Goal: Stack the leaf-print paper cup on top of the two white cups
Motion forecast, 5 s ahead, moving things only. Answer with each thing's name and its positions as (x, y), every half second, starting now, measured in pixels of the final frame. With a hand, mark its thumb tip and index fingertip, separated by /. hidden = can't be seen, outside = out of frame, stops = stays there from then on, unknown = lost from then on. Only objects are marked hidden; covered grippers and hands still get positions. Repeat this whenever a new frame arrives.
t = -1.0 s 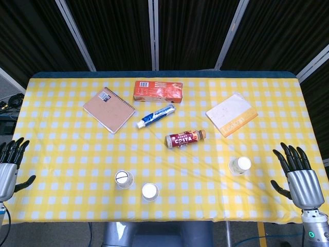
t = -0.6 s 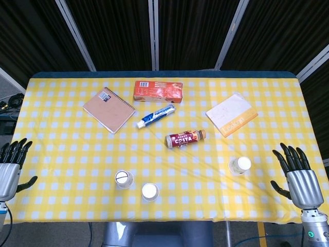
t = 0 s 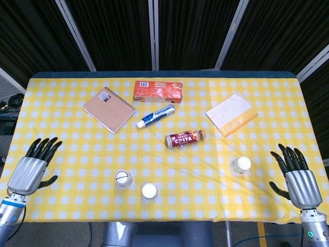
white cup with black line: (124, 179) (124, 179) (124, 179) (124, 180) (126, 185) (131, 191) stops
left hand: (57, 177)/(62, 142) (89, 178)/(107, 153) (107, 181)/(124, 161) (116, 186)/(129, 170) (118, 191)/(130, 177) (123, 197)/(138, 182) (124, 198)/(144, 175) (99, 188)/(113, 159) (67, 182)/(72, 150) (62, 181)/(66, 148) (61, 180)/(65, 147)
right hand: (270, 182)/(271, 152) (272, 182)/(274, 151) (272, 182)/(275, 151) (273, 182)/(276, 151) (273, 183)/(275, 151) (273, 183)/(276, 151) (274, 184)/(276, 152) (271, 185)/(272, 153) (259, 183)/(256, 153) (251, 173)/(247, 148) (248, 169)/(246, 154)

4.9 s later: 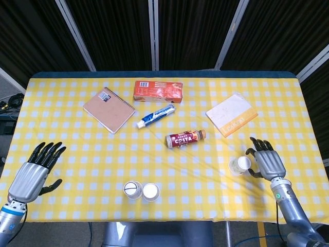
leaf-print paper cup: (240, 166) (233, 164) (214, 162) (171, 167) (144, 176) (140, 179) (139, 191) (140, 189) stops
left hand: (61, 180)/(65, 147) (60, 179)/(64, 146) (58, 178)/(61, 145) (57, 176)/(59, 143) (56, 175)/(59, 141) (57, 175)/(60, 142) stops
right hand: (249, 169)/(247, 153) (243, 168)/(242, 155) (225, 165)/(222, 153) (183, 168)/(178, 155) (157, 176)/(150, 164) (154, 180)/(147, 167) (153, 191)/(145, 179) (153, 190)/(145, 179) (155, 190)/(147, 179) (155, 190)/(145, 177) (159, 185)/(148, 168)

